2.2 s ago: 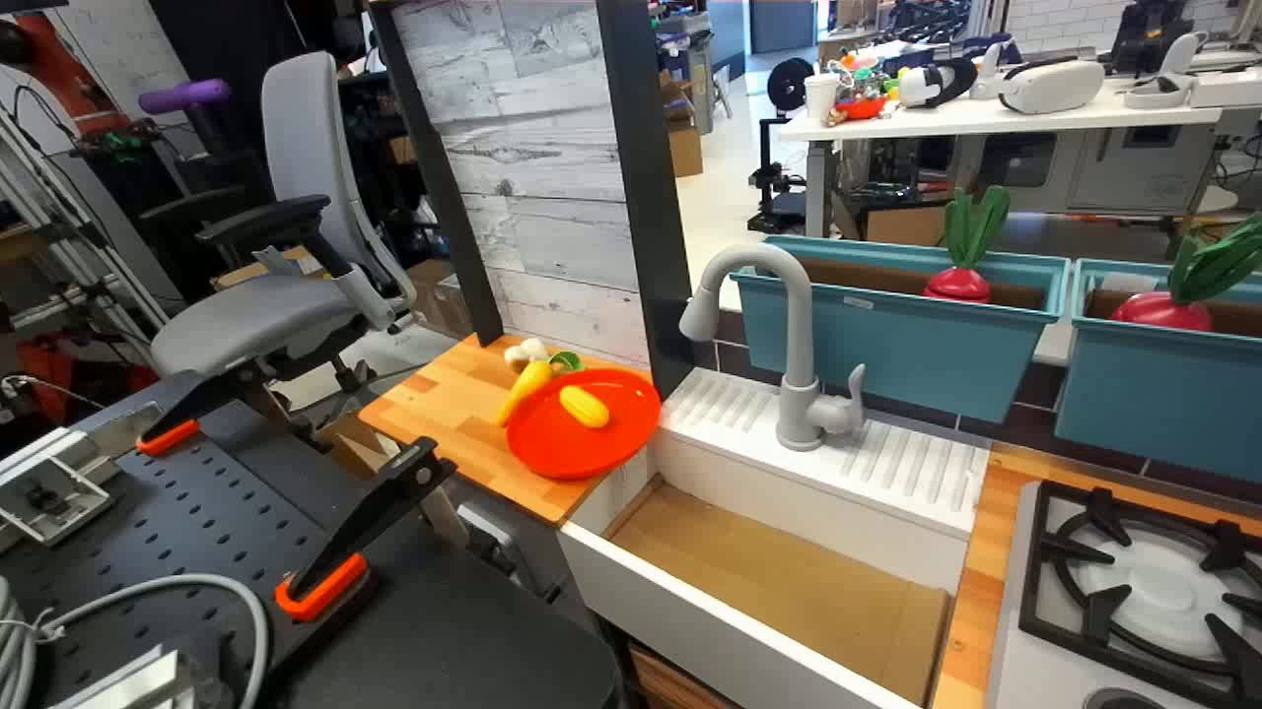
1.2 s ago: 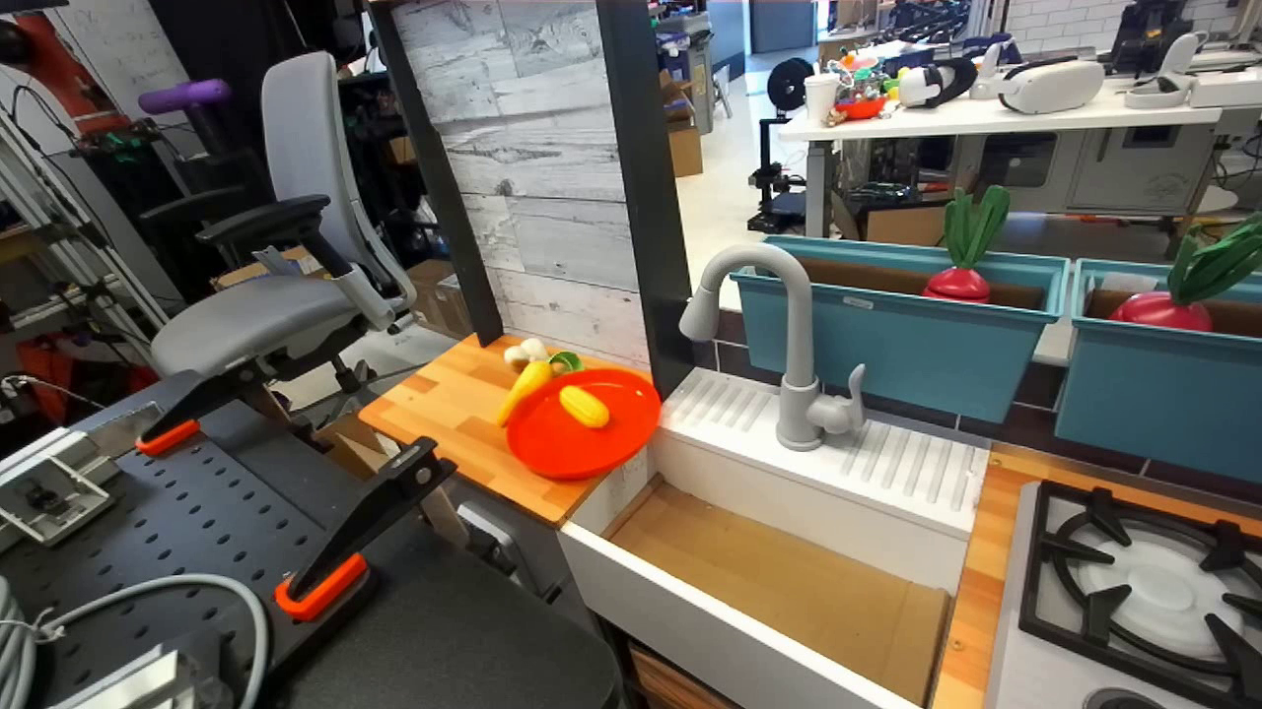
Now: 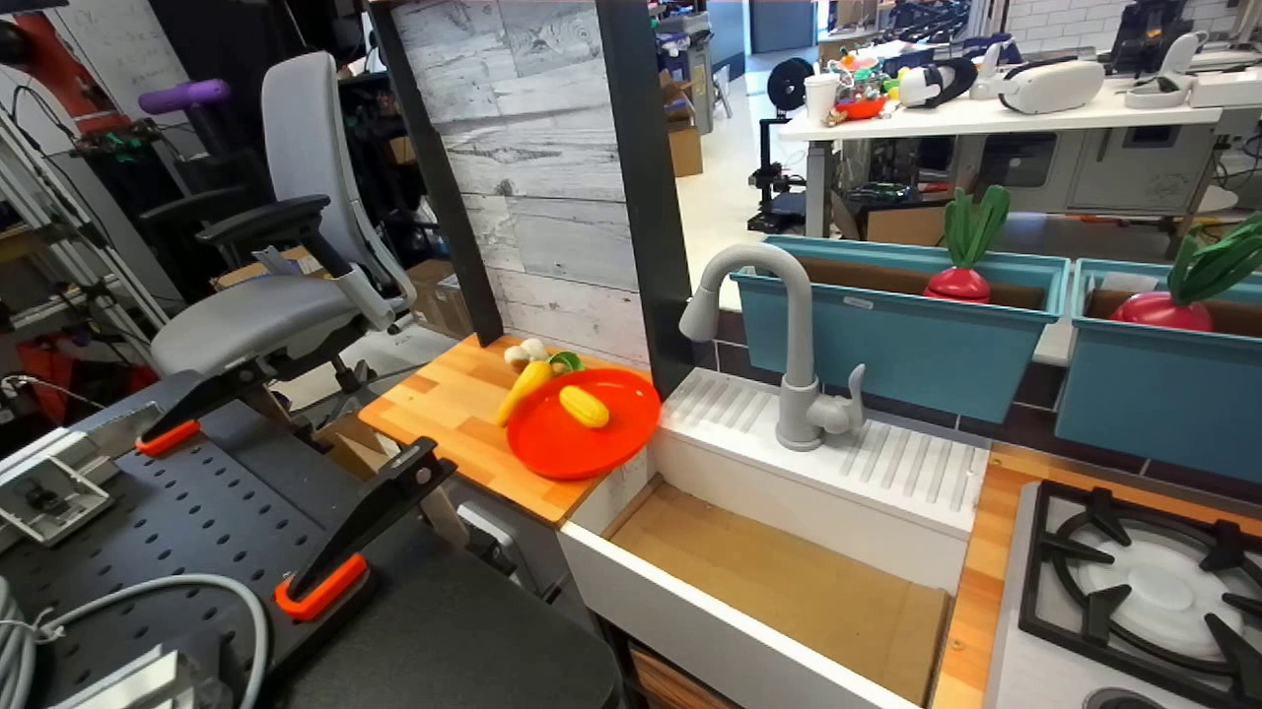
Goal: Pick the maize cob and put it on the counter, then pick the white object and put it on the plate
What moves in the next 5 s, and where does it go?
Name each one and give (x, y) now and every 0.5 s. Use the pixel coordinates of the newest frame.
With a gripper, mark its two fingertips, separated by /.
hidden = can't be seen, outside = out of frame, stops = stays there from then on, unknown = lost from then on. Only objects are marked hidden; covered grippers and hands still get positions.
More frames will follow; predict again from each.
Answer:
yellow maize cob: (584, 406) (584, 406) (584, 406) (584, 406) (584, 406) (584, 406) (584, 406) (584, 405) (585, 403) (585, 401) (563, 386)
gripper: outside (468, 102)/(350, 127) (483, 102)/(367, 126) (500, 119)/(393, 144) (526, 198)/(430, 222) (551, 279)/(465, 303) (579, 341)/(498, 360) (609, 388)/(535, 405) (621, 416)/(570, 430) (609, 422)/(585, 428) (589, 410)/(565, 417)

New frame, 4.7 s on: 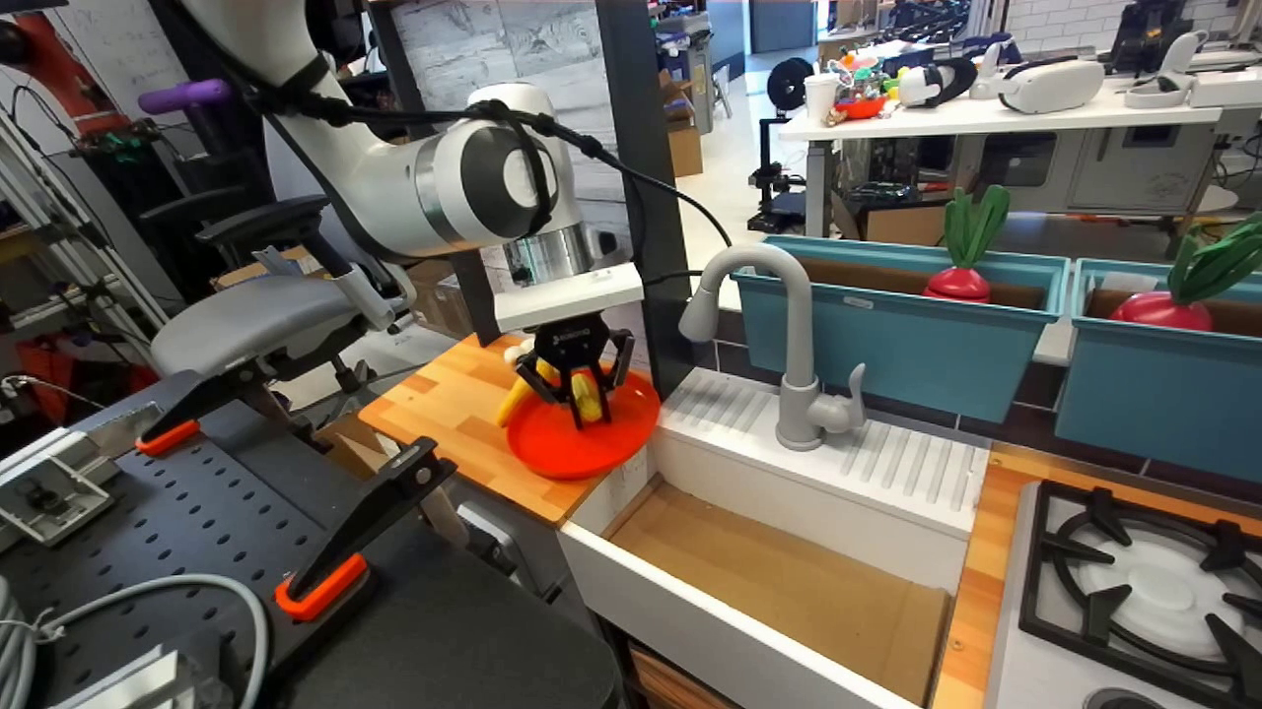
yellow maize cob: (586, 400) (543, 373) (495, 364) (461, 370) (460, 385) (460, 401) stops
gripper: (605, 420)/(582, 426) (567, 393)/(542, 400) (517, 373)/(493, 382) (477, 385)/(453, 394) (482, 408)/(459, 416) (497, 404)/(450, 421) (506, 383)/(443, 407) (506, 347)/(442, 370) (537, 317)/(473, 336) (549, 329)/(486, 344) (541, 347)/(479, 361)

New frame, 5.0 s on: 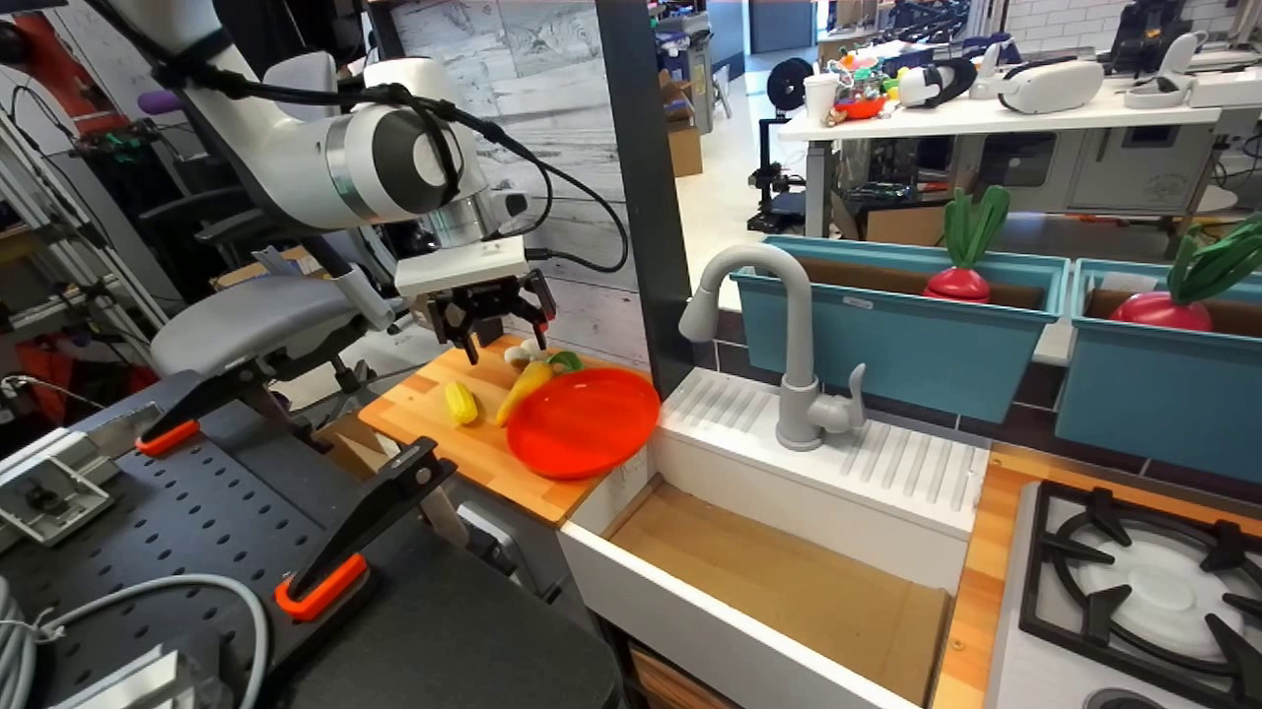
white toy mushroom: (524, 354) (524, 354) (522, 355) (514, 352) (506, 339) (511, 339) (541, 364) (572, 389) (581, 404) (580, 414) (580, 423)
gripper: (541, 347)/(479, 361) (540, 349)/(480, 361) (533, 359)/(492, 368) (519, 366)/(507, 368) (509, 358)/(499, 360) (511, 333)/(500, 336) (546, 348)/(535, 350) (577, 390)/(565, 391) (589, 426)/(565, 427) (609, 418)/(545, 421) (596, 376)/(520, 383)

